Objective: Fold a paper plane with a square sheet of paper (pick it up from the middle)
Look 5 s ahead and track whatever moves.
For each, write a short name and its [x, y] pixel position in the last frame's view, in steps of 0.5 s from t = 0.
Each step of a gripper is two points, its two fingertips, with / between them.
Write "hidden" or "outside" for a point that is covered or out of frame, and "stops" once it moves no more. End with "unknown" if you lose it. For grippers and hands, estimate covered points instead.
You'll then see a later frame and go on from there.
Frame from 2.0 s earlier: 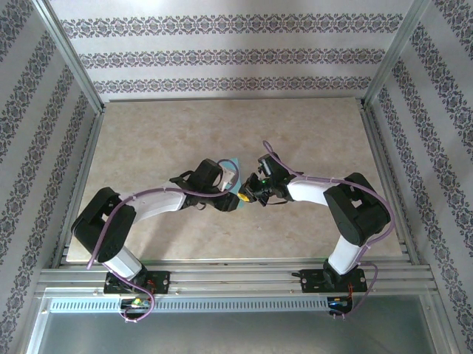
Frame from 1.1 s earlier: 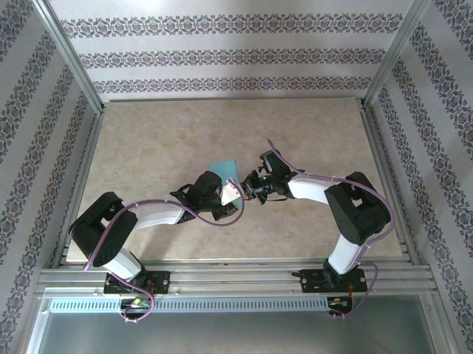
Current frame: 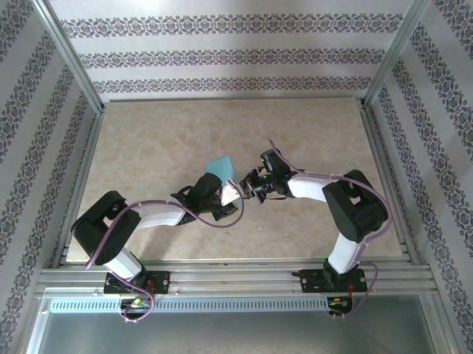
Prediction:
robot's left gripper: [232, 198]/[236, 206] [234, 192]/[239, 202] [234, 194]/[235, 197] [232, 196]/[232, 197] [227, 194]/[227, 194] [219, 192]/[219, 192] [215, 193]/[215, 193] [219, 193]/[219, 193] [220, 193]/[221, 193] [218, 195]/[218, 195] [231, 185]/[231, 185]
robot's right gripper: [236, 192]/[236, 192] [236, 191]/[237, 191] [236, 189]/[238, 193] [250, 182]/[254, 189] [240, 201]/[242, 203] [228, 202]/[230, 203] [226, 203]/[227, 204] [231, 206]/[233, 206] [233, 207]/[235, 208] [231, 204]/[234, 205] [252, 177]/[257, 180]

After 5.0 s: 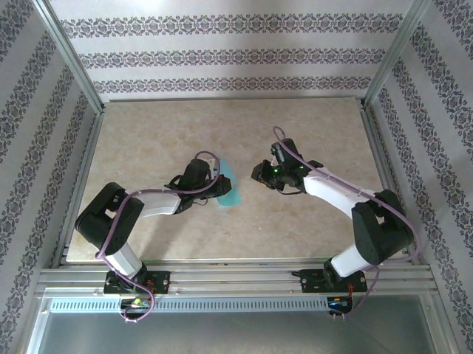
robot's left gripper: [231, 185]/[231, 185] [225, 188]/[226, 188] [221, 194]/[221, 194] [221, 192]/[221, 191] [216, 192]/[216, 192] [213, 191]/[214, 191] [212, 191]/[213, 191] stops
robot's right gripper: [252, 177]/[257, 180] [249, 186]/[252, 188] [230, 196]/[231, 197] [228, 200]/[229, 201] stops

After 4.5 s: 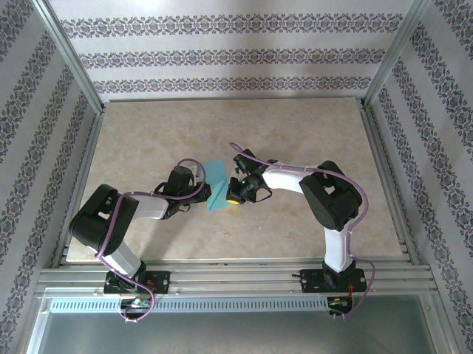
robot's right gripper: [229, 201]/[230, 201] [229, 201]/[230, 202] [229, 201]/[230, 202] [229, 201]/[230, 202] [229, 201]/[230, 202] [229, 201]/[230, 202] [228, 201]/[230, 202] [218, 182]/[218, 182] [216, 182]/[216, 182] [218, 187]/[218, 187] [219, 189]/[219, 189]

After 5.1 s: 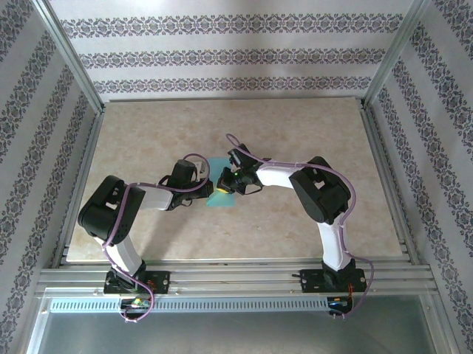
robot's left gripper: [212, 187]/[212, 187] [210, 186]/[212, 185] [209, 177]/[211, 177] [212, 196]/[214, 195] [213, 202]/[215, 202] stops

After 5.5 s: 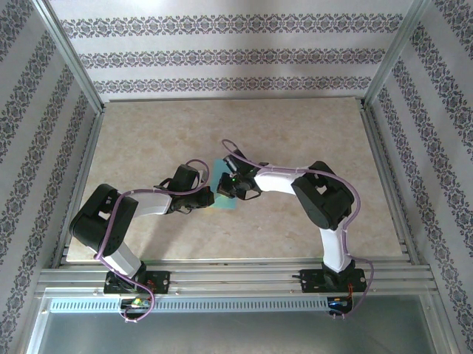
teal folded paper sheet: [224, 184] [224, 184] [225, 184] [225, 184] [225, 183] [225, 182] [225, 182] [225, 182] [224, 181] [224, 180] [226, 174]
robot's left gripper: [213, 200]/[213, 200] [213, 201]/[213, 201] [213, 200]/[213, 200] [213, 200]/[213, 200] [213, 200]/[213, 200] [206, 206]/[206, 206] [217, 199]/[217, 198] [210, 208]/[211, 208] [210, 188]/[215, 187] stops
robot's right gripper: [221, 192]/[222, 192] [237, 181]/[237, 182] [228, 178]/[228, 178] [220, 191]/[221, 192] [228, 186]/[228, 187] [229, 186]/[229, 186] [228, 185]/[229, 185] [228, 185]/[228, 185] [227, 170]/[232, 173] [226, 180]/[234, 185] [218, 178]/[224, 181]

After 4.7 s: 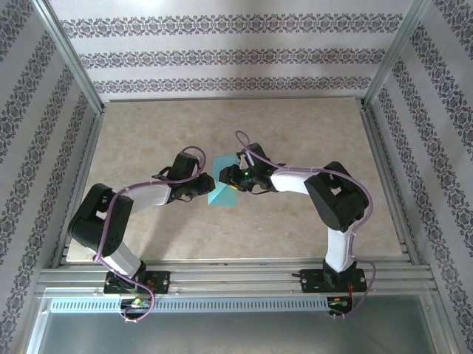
teal folded paper sheet: [224, 180] [227, 170] [229, 160] [230, 152] [225, 149] [215, 150] [204, 150] [193, 151] [196, 167] [198, 177] [198, 177]
robot's left gripper: [210, 186]/[213, 185] [208, 189]/[211, 188] [197, 179]/[206, 175] [207, 172]/[218, 161] [217, 160]/[220, 154] [216, 157]/[217, 154] [215, 160]/[216, 160] [192, 160]/[192, 160] [198, 180]/[203, 184] [185, 174]/[208, 173] [147, 193]/[168, 179]
robot's right gripper: [220, 180]/[228, 184] [218, 180]/[222, 182] [225, 174]/[226, 174] [229, 148]/[230, 148] [225, 145]/[225, 145] [225, 148]/[225, 148] [232, 148]/[234, 152] [268, 145]/[278, 155] [282, 153]/[295, 163] [259, 163]/[272, 169] [192, 183]/[201, 184]

